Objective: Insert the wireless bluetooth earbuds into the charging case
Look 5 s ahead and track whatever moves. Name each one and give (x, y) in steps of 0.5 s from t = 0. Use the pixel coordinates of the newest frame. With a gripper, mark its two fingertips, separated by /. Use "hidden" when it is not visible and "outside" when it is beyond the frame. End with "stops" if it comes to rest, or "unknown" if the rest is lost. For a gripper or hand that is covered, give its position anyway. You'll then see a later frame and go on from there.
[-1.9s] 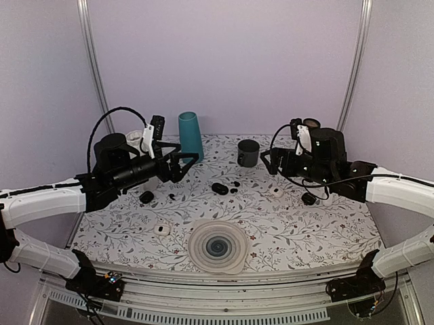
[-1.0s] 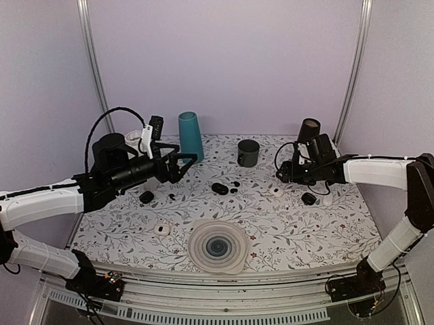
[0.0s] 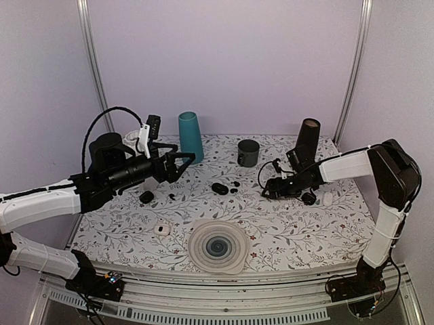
white charging case: hidden hidden hidden hidden hidden hidden (240, 181) (233, 179) (232, 176) stops
robot's left gripper: (177, 147)/(194, 156) (177, 148)/(194, 156) (178, 149)/(195, 157) (176, 148)/(194, 155) (176, 150)/(194, 156) (187, 163)/(202, 165) (200, 166)/(213, 166) (214, 173)/(224, 172) (224, 181)/(231, 179) (229, 179)/(232, 179) (226, 176)/(228, 176)
robot's right gripper: (263, 194)/(280, 193) (261, 195)/(278, 194) (260, 195)/(278, 193) (260, 194)/(275, 192) (262, 195)/(272, 193) (253, 189)/(263, 185) (234, 187)/(244, 179) (230, 187)/(239, 177) (228, 184)/(237, 174) (226, 185)/(235, 174) (222, 187)/(241, 169)

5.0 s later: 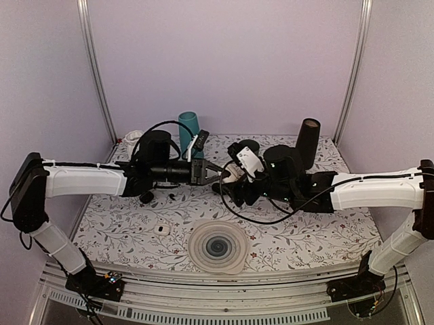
white charging case: (231, 173) (218, 157) (215, 154) stops
robot's left gripper: (226, 175)/(227, 175) (214, 158)/(216, 158) (212, 153)/(212, 155) (212, 155)/(212, 158) (214, 159)/(213, 162) (214, 155)/(214, 158) stops
robot's right gripper: (222, 185)/(242, 167) (230, 168)/(246, 156) (224, 160)/(235, 152) (226, 155)/(238, 149) (232, 148)/(245, 143) (223, 156)/(235, 145) (222, 152)/(237, 144) (230, 145)/(244, 139) (231, 146)/(242, 139) (221, 152)/(233, 143) (225, 148)/(233, 142)

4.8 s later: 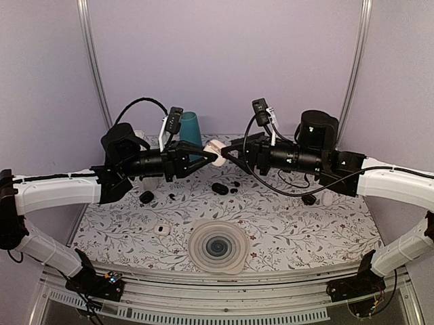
robot's right gripper: (223, 150)/(233, 143) (224, 152)/(230, 146) (223, 151)/(226, 148) (221, 150)/(224, 147) (222, 149)/(223, 148) (222, 149)/(223, 148) (223, 147)/(224, 145) (222, 148)/(223, 147) (220, 147)/(220, 146) (215, 148)/(217, 145) (213, 148)/(220, 141)

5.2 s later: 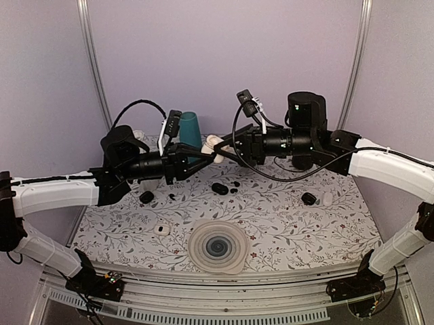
robot's left gripper: (212, 155)/(212, 158) (209, 155)/(210, 157) (208, 154)/(209, 156) (208, 154)/(209, 156) (207, 152)/(207, 154) stops
robot's right gripper: (214, 150)/(221, 142) (236, 144)/(249, 139) (255, 166)/(272, 164) (280, 193)/(291, 196) (290, 201)/(297, 203) (294, 205)/(300, 207) (295, 202)/(299, 203) (291, 204)/(294, 204) (274, 216)/(279, 215) (282, 215)/(296, 213) (282, 212)/(295, 212)

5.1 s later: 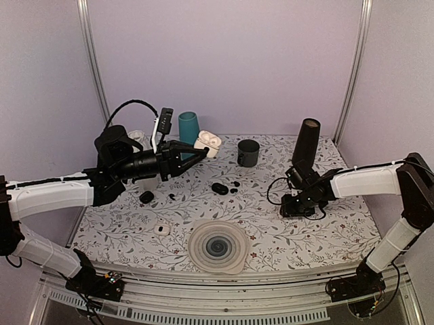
white charging case: (207, 144) (207, 144) (207, 144) (207, 144) (207, 144) (205, 144) (203, 144) (203, 145) (203, 145) (204, 147) (209, 154)
white earbud: (278, 212) hidden (278, 212) (278, 212) (278, 212) (278, 212) (278, 212) (277, 211) (278, 211) (277, 203) (272, 180)
robot's left gripper: (204, 150)/(205, 153) (204, 150)/(205, 153) (204, 150)/(205, 153) (204, 150)/(205, 153) (204, 150)/(205, 153) (201, 149)/(202, 152) (201, 150)/(201, 153) (200, 151)/(201, 154) (200, 151)/(201, 154) (199, 156)/(200, 158) (208, 162)/(209, 163)
robot's right gripper: (281, 212)/(294, 212) (276, 212)/(291, 211) (282, 216)/(299, 215) (290, 215)/(303, 215) (286, 209)/(297, 209) (285, 211)/(292, 212) (284, 211)/(290, 211) (283, 212)/(289, 212) (283, 212)/(287, 212) (282, 202)/(285, 202) (271, 170)/(274, 171)

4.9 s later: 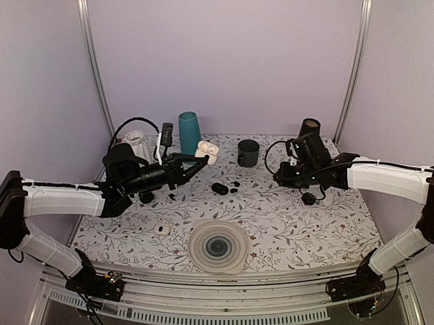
white charging case: (207, 153) (223, 159) (229, 158) (233, 157) (233, 153) (233, 152) (232, 151) (230, 149) (229, 149) (226, 146) (225, 146)
white earbud: (275, 183) (257, 155) (243, 141) (236, 140) (232, 142) hidden hidden hidden hidden hidden hidden
robot's left gripper: (205, 159)/(206, 161) (220, 165)/(222, 167) (227, 165)/(229, 167) (231, 163)/(234, 165) (231, 158)/(234, 160) (233, 158)/(235, 161) (231, 156)/(233, 159) (228, 154)/(231, 157) (228, 154)/(231, 157) (225, 151)/(228, 154) (224, 152)/(228, 155)
robot's right gripper: (275, 177)/(278, 178) (256, 146)/(259, 147) (243, 133)/(246, 135) (236, 129)/(239, 130) (232, 135)/(236, 136) (230, 136)/(233, 137) (228, 135)/(231, 136) (227, 135)/(230, 136) (226, 136)/(229, 137) (224, 138)/(227, 139) (221, 140)/(229, 142)

